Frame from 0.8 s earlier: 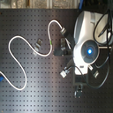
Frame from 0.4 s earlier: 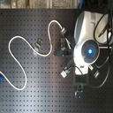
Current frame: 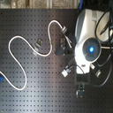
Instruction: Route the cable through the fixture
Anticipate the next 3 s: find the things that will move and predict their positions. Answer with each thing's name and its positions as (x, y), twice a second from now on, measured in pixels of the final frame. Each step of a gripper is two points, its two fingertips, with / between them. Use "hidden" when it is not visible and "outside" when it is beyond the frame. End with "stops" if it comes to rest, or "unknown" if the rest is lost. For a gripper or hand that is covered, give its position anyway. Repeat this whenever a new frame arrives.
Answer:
robot's right gripper: (76, 53)/(76, 52) (81, 50)/(81, 49) (83, 50)/(84, 48) (80, 51)/(80, 50) (77, 51)/(78, 50) (82, 49)/(83, 48) (82, 48)/(83, 48)

